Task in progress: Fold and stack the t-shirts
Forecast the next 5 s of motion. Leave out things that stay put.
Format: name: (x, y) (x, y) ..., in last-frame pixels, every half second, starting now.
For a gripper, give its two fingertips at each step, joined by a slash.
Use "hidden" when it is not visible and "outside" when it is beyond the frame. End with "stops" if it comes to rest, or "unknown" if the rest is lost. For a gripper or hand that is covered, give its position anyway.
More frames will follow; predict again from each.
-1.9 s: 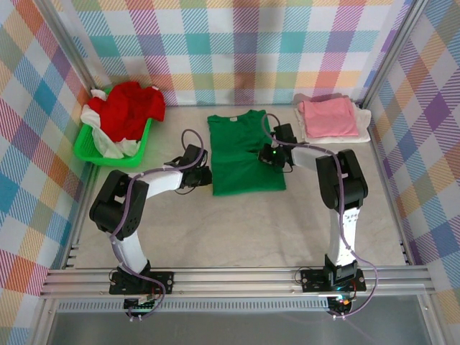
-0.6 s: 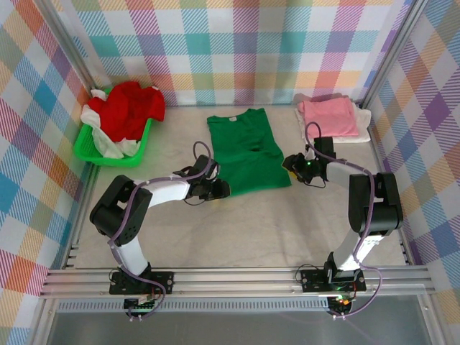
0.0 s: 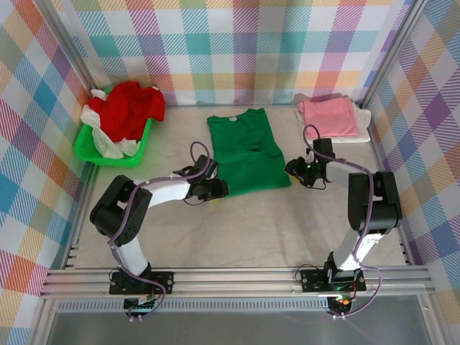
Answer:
green t-shirt: (247, 155) (247, 155) (244, 156) (241, 158) (241, 158) (240, 158) (239, 159) (237, 158) (238, 172) stops
robot's left gripper: (216, 194)/(225, 192) (220, 193)/(220, 193) (207, 193)/(208, 193) (204, 193)/(204, 193) (204, 193)/(204, 193) (204, 193)/(204, 193) (204, 194)/(204, 193) (199, 191)/(199, 191) (200, 198)/(200, 198) (193, 210)/(193, 210) (192, 160)/(193, 160)
robot's right gripper: (286, 171)/(293, 176) (285, 173)/(291, 178) (280, 179)/(285, 184) (271, 189)/(277, 194) (271, 192)/(276, 196) (271, 192)/(275, 195) (267, 194)/(268, 194) (273, 186)/(273, 186) (275, 194)/(275, 194) (280, 215)/(280, 215) (273, 158)/(273, 158)

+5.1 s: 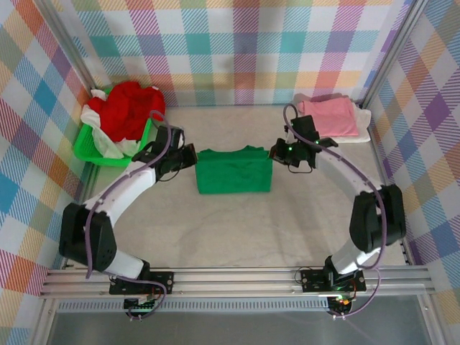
green t-shirt: (234, 171) (234, 169) (234, 168) (234, 167) (234, 167) (234, 166) (234, 166) (245, 156) (296, 115) (307, 117) (318, 119)
robot's left gripper: (193, 156)/(193, 156) (182, 126)/(194, 122) (203, 159)/(213, 158) (197, 147)/(206, 145) (206, 164)/(216, 164) (198, 176)/(207, 176) (199, 175)/(207, 174) (192, 172)/(210, 169) (196, 159)/(217, 158) (192, 164)/(213, 164) (186, 161)/(209, 161)
robot's right gripper: (272, 155)/(272, 155) (263, 125)/(270, 129) (258, 156)/(264, 159) (255, 147)/(260, 151) (262, 147)/(273, 154) (257, 162)/(270, 167) (249, 164)/(255, 166) (262, 158)/(263, 158) (305, 103)/(306, 102) (328, 101)/(329, 101) (340, 104)/(347, 103)

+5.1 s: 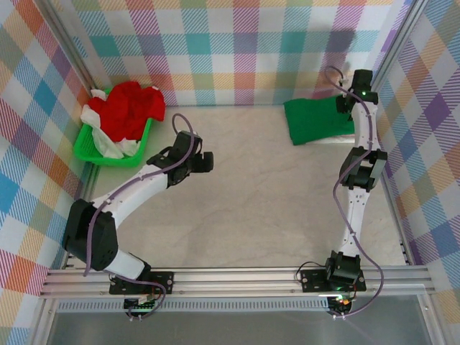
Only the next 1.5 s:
robot's left gripper: (183, 159)/(207, 159) (146, 164)/(173, 158) (132, 173)/(158, 167) (139, 174)/(164, 169)
robot's right gripper: (342, 105)/(351, 103) (324, 104)/(351, 103) (305, 174)/(330, 177) (305, 170)/(330, 171)

